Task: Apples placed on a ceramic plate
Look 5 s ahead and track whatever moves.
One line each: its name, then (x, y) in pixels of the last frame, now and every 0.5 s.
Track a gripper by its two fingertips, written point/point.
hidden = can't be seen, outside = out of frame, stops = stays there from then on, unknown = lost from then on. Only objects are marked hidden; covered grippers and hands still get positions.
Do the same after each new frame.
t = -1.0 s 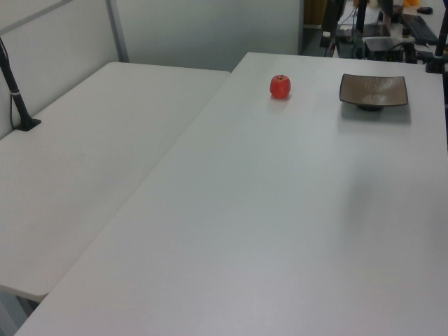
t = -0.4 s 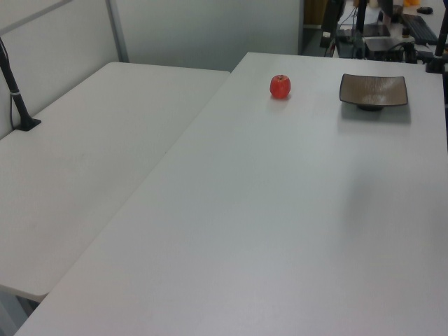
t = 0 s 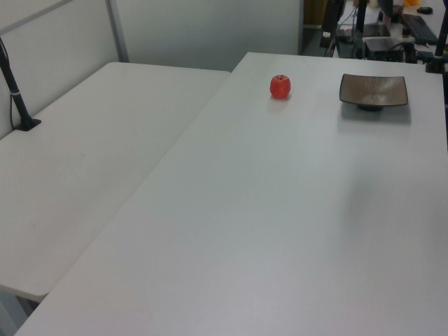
red apple: (280, 87) (280, 87) (280, 87) (280, 87) (280, 87) (280, 87) (280, 87) (280, 87) (279, 87) (277, 80) (279, 51)
gripper: (329, 37)/(324, 46) (334, 40)/(329, 49) (319, 44)/(313, 55) (288, 27)/(276, 38) (282, 29)/(268, 40) (282, 47)/(268, 58) (280, 65)/(267, 76) (284, 73)/(271, 86) (281, 77)/(273, 87) (279, 70)/(271, 81) (281, 38)/(272, 48)

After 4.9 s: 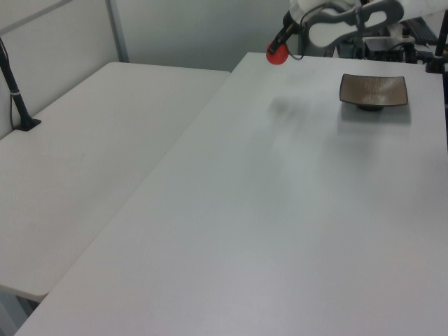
red apple: (277, 53) (292, 36) (323, 35) (356, 54) (363, 76) (364, 88) (375, 90) (379, 87) stops
gripper: (280, 41)/(271, 51) (295, 26)/(284, 33) (322, 23)/(316, 29) (356, 46)/(358, 53) (359, 68)/(361, 77) (359, 81)/(361, 90) (360, 77)/(363, 92) (360, 75)/(363, 89) (354, 52)/(354, 62) (363, 14)/(361, 17) (365, 7)/(355, 10)

